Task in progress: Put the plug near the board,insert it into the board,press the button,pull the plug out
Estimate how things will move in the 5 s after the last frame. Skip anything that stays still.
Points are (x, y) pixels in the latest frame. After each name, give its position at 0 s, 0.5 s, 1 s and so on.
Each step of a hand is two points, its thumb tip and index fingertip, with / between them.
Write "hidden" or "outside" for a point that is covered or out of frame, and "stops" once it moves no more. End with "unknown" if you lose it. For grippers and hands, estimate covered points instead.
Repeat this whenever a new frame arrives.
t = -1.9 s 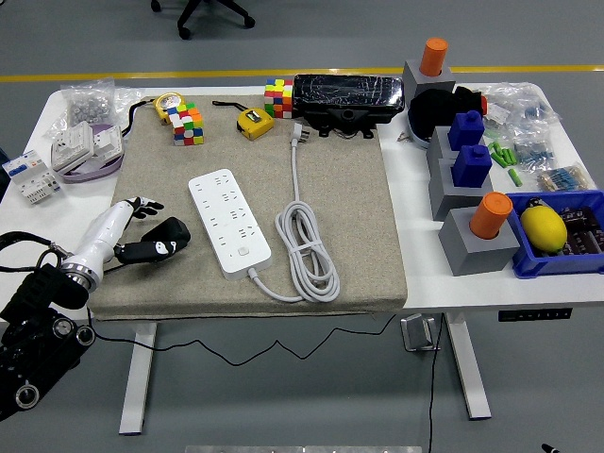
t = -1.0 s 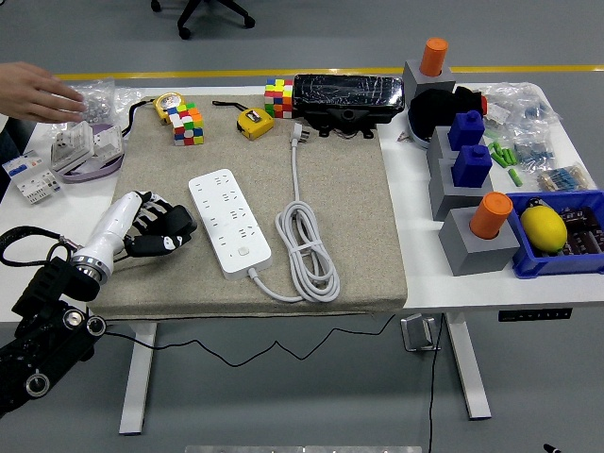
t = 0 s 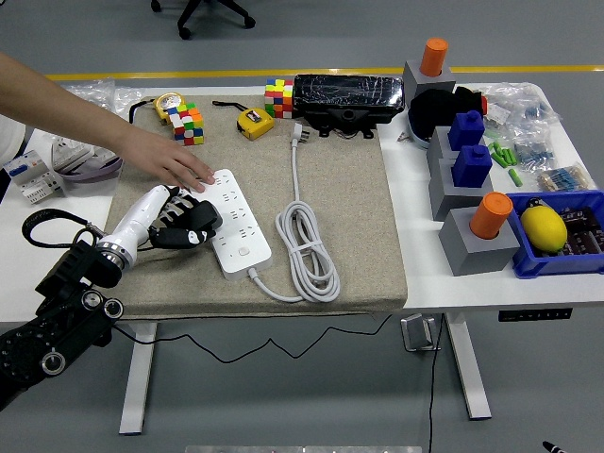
left robot hand: (215, 232)/(199, 204) (214, 236)/(199, 205) (214, 232)/(199, 195) (219, 223)/(196, 182) (227, 250)/(199, 209) (238, 241)/(220, 206) (251, 237)/(235, 203) (266, 228)/(251, 192) (273, 261)/(260, 224) (266, 292)/(254, 247) (261, 294)/(247, 250)

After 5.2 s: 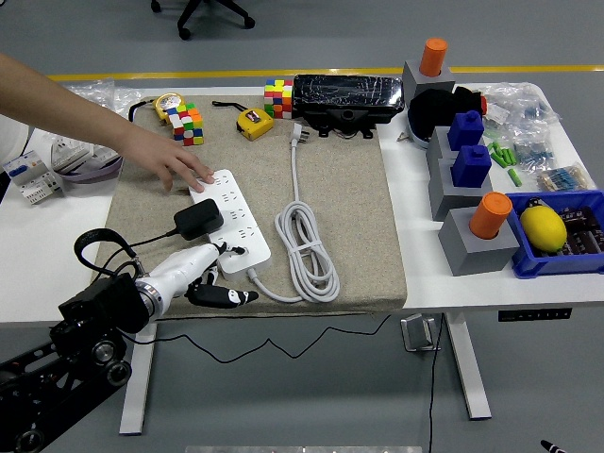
left robot hand: (259, 295)/(244, 251) (263, 221)/(247, 194) (259, 217)/(245, 196) (261, 260)/(247, 237) (258, 273)/(244, 249) (257, 278)/(245, 253) (257, 252)/(241, 225) (242, 217)/(224, 187) (224, 226)/(209, 195) (216, 229)/(212, 197) (213, 218)/(210, 186)

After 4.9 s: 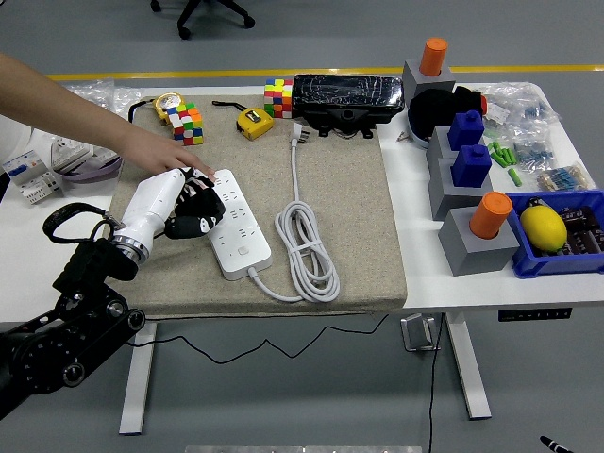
black power adapter plug: (201, 208) (183, 210) (167, 230) (164, 237) stops
left robot hand: (217, 219)/(213, 187) (199, 221)/(196, 189) (185, 240)/(180, 206) (181, 239)/(171, 193) (165, 180)/(136, 142) (130, 153)/(101, 125) (126, 147)/(100, 121) (132, 143)/(107, 117) (135, 146)/(110, 121) (140, 148)/(117, 123) (141, 140)/(120, 115)
human hand: (167, 185)/(203, 191) (167, 185)/(204, 191) (138, 174)/(172, 177) (23, 128)/(42, 125) outside outside outside outside outside outside outside

